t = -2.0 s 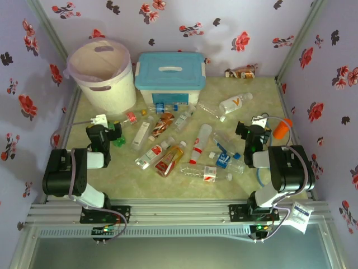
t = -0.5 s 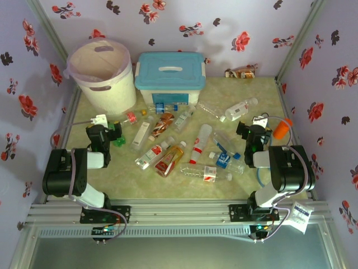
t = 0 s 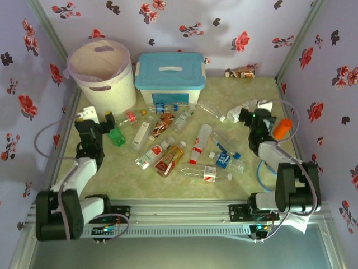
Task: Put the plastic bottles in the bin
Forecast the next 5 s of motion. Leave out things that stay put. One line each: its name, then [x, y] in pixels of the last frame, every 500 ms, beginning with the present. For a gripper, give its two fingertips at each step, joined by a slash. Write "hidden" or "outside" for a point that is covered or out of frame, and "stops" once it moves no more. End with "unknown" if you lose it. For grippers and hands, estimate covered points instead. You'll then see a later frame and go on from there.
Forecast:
brown-label coffee bottle: [241, 73] [241, 73] [241, 73] [241, 73] [241, 73] [241, 74] [240, 78] [242, 73] [222, 82] [200, 107] [193, 112]
white-label bottle with orange V: [242, 111] [242, 112] [241, 111] [240, 110] [238, 108] [237, 107] stops
robot's left gripper: [85, 118]/[106, 113] [87, 119]/[106, 110] [95, 122]/[112, 113] [94, 122]/[110, 111] [94, 121]/[109, 109] [93, 121]/[108, 108] [91, 120]/[106, 108] [94, 114]/[113, 106] [142, 107]/[160, 112] [172, 104]/[187, 111] [183, 111]/[197, 119]
robot's right gripper: [247, 110]/[267, 116] [246, 86]/[261, 97] [249, 71]/[255, 85] [247, 70]/[249, 83] [249, 68]/[250, 79] [250, 72]/[250, 78] [249, 77]/[249, 82] [253, 68]/[253, 74] [233, 73]/[235, 79] [206, 96]/[210, 100] [198, 100]/[202, 103]

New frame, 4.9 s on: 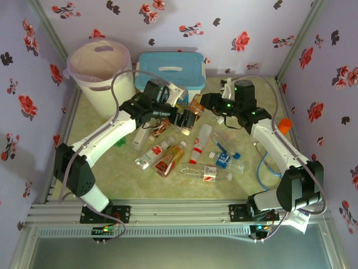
brown-label coffee bottle: [194, 113] [192, 110] [183, 96] [120, 51] [98, 47] [103, 60] [109, 71] hidden hidden hidden hidden
robot's left gripper: [182, 110]/[196, 118] [189, 112]/[197, 116] [184, 105]/[191, 108] [115, 54]/[124, 53] [93, 53]/[101, 51] [100, 71]/[107, 70] [106, 85]/[114, 84] [102, 85]/[118, 84] [90, 62]/[109, 63] [91, 81]/[115, 84] [120, 124]/[139, 127]
robot's right gripper: [199, 101]/[203, 104] [198, 97]/[201, 100] [198, 94]/[205, 99] [214, 104]/[223, 110] [219, 117]/[229, 122] [229, 127]/[240, 133] [241, 135]/[253, 143] [242, 135]/[254, 143] [242, 126]/[256, 136] [246, 105]/[258, 117] [243, 95]/[252, 110]

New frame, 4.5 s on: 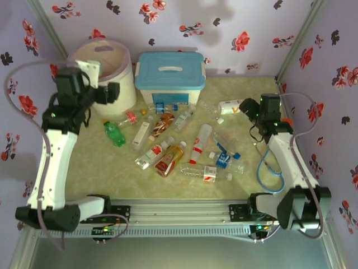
white-label bottle with orange V: [235, 106] [235, 106] [234, 105] [234, 103] [237, 91] [203, 102] [187, 112] [185, 112] [184, 110] [159, 75] [110, 37]
robot's left gripper: [91, 80]/[114, 83] [120, 124]/[139, 127] [121, 124]/[140, 126] [121, 123]/[140, 126] [129, 117]/[147, 120] [156, 112]/[172, 118] [172, 112]/[186, 117] [181, 120]/[191, 123] [181, 119]/[189, 122] [158, 82]/[169, 85] [102, 49]/[115, 48]
robot's right gripper: [246, 105]/[258, 117] [243, 95]/[252, 110] [241, 95]/[246, 111] [242, 96]/[244, 107] [247, 86]/[250, 95] [205, 86]/[214, 90] [186, 102]/[196, 103] [185, 99]/[194, 101] [186, 99]/[201, 102] [212, 106]/[226, 112] [219, 120]/[235, 126]

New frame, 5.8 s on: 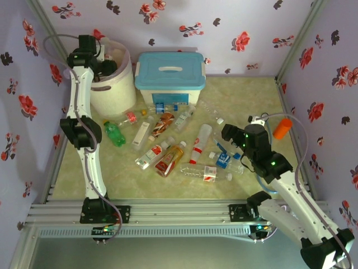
clear unlabelled bottle with white cap: [210, 110] [210, 110] [210, 110] [210, 110] [210, 110] [210, 110] [211, 110] [213, 110] [219, 107] [204, 110] [186, 115]
robot's left gripper: [101, 72]/[113, 70] [104, 82]/[116, 81] [100, 80]/[119, 80] [91, 62]/[112, 61] [70, 68]/[96, 66] [108, 116]/[130, 115] [116, 130]/[136, 128] [116, 128]/[137, 126] [119, 127]/[139, 124] [150, 116]/[164, 113] [172, 114]/[184, 110]
robot's right gripper: [228, 127]/[245, 133] [229, 127]/[246, 134] [229, 127]/[246, 134] [233, 129]/[253, 135] [218, 128]/[237, 123] [213, 119]/[228, 113] [210, 117]/[222, 113] [212, 119]/[220, 116] [216, 117]/[224, 115] [212, 113]/[220, 111] [183, 129]/[190, 125]

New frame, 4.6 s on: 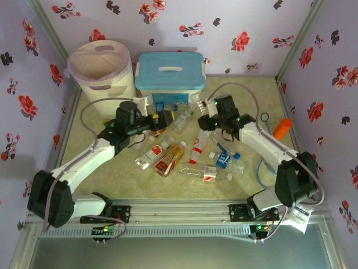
clear unlabelled bottle with white cap: [200, 111] [183, 117] [181, 115] [163, 94] [113, 57] [92, 54] [101, 66] [106, 72] hidden hidden hidden
robot's left gripper: [159, 116]/[173, 114] [175, 113]/[185, 109] [179, 110]/[184, 108] [170, 95]/[176, 93] [99, 43]/[107, 40] [87, 47]/[94, 45] [98, 65]/[105, 64] [104, 77]/[114, 76] [101, 76]/[118, 75] [97, 63]/[116, 62] [73, 51]/[96, 48]
robot's right gripper: [202, 121]/[209, 118] [182, 129]/[188, 125] [179, 130]/[187, 125] [186, 127]/[202, 121] [212, 134]/[232, 135] [223, 143]/[243, 147] [232, 147]/[252, 153] [239, 147]/[258, 157] [240, 148]/[258, 159] [237, 150]/[255, 158] [229, 138]/[249, 136]

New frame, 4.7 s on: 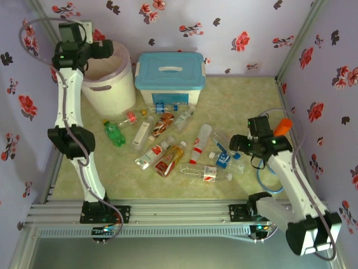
clear bottle with blue cap and label: [225, 144] [226, 144] [227, 144] [230, 143] [232, 137] [222, 115] [192, 111] [183, 115] [182, 115] [179, 106] [138, 71]
robot's left gripper: [86, 46]/[108, 45] [81, 71]/[102, 65] [104, 95]/[123, 90] [105, 95]/[123, 91] [109, 95]/[126, 90] [134, 96]/[146, 91] [169, 103]/[178, 103] [182, 106]/[191, 106] [184, 104]/[189, 103] [182, 100]/[188, 99] [136, 59]/[143, 56]
robot's right gripper: [235, 144]/[252, 149] [227, 143]/[246, 137] [223, 147]/[238, 142] [226, 147]/[240, 144] [230, 143]/[240, 142] [217, 116]/[226, 115] [187, 118]/[192, 115] [180, 121]/[184, 118] [179, 121]/[183, 118] [182, 121]/[190, 116] [207, 121]/[220, 118]

